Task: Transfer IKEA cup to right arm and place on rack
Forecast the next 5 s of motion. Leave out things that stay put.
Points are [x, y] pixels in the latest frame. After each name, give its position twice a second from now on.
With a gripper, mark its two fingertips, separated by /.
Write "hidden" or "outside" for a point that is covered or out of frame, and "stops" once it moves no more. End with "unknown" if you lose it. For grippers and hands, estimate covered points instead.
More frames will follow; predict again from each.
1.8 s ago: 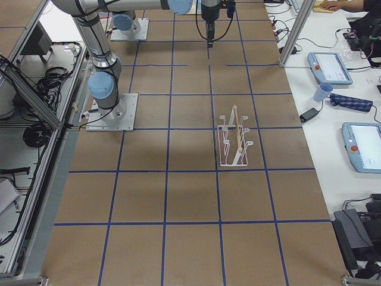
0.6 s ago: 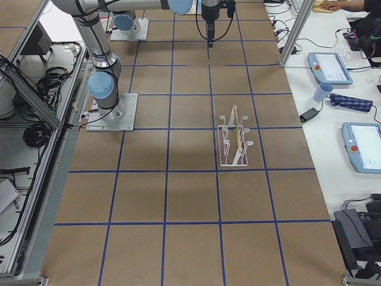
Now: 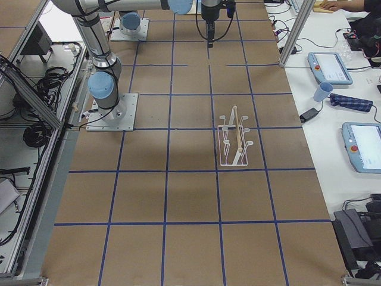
robot's left gripper: outside outside outside outside outside outside outside/[202, 2] outside/[201, 3] [201, 2]/[201, 3] [201, 1]/[201, 1] outside

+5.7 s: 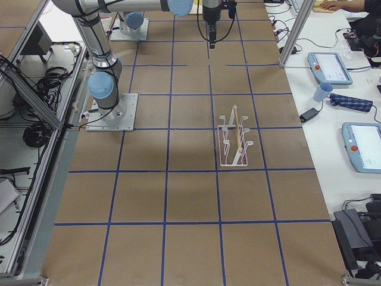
robot's left gripper: [211, 3]/[211, 3] [212, 10]/[212, 9] [209, 12]/[209, 11] [203, 16]/[203, 16] [199, 18]/[199, 17] [197, 16]/[197, 16] [200, 14]/[200, 13] [200, 12]/[200, 12] [199, 12]/[199, 12] [199, 12]/[199, 12] [199, 14]/[199, 8]
robot's right gripper: [211, 36]/[212, 48] [210, 39]/[211, 52] [208, 46]/[206, 64] [205, 40]/[199, 60] [211, 22]/[204, 43] [211, 11]/[205, 32] [210, 11]/[202, 30] [206, 5]/[197, 23] [204, 1]/[196, 18] [202, 1]/[196, 15] [202, 0]/[196, 14]

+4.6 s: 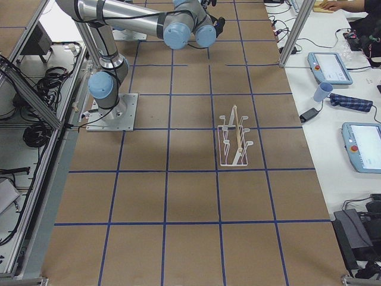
light blue cup: hidden hidden hidden hidden hidden [213, 63] [220, 84] [228, 106] [228, 111] [228, 111] [225, 111]
robot's left gripper: [199, 12]/[199, 12] [199, 16]/[199, 6] [200, 18]/[201, 4] [206, 14]/outside [212, 15]/[216, 3] [214, 15]/[218, 12] [213, 2]/[216, 6] outside outside outside outside
robot's right gripper: [202, 1]/[196, 15] [202, 0]/[196, 14] outside/[198, 13] [205, 4]/[200, 18] [206, 35]/[205, 48] [222, 68]/[222, 80] [233, 92]/[234, 103] [232, 101]/[233, 112] [229, 103]/[230, 114] [227, 103]/[228, 114] [224, 103]/[225, 113]

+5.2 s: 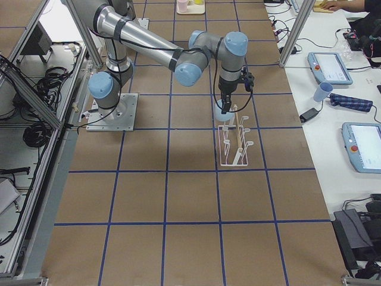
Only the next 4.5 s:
light blue cup: [223, 111] [222, 115] [221, 119] [221, 121] stops
robot's right gripper: [223, 103]/[224, 113] [222, 107]/[223, 117] [222, 111]/[223, 121] [224, 107]/[225, 122] [223, 92]/[225, 106] [211, 69]/[212, 83] [207, 55]/[208, 69] [217, 35]/[219, 46] [217, 28]/[218, 39] [211, 27]/[212, 38]

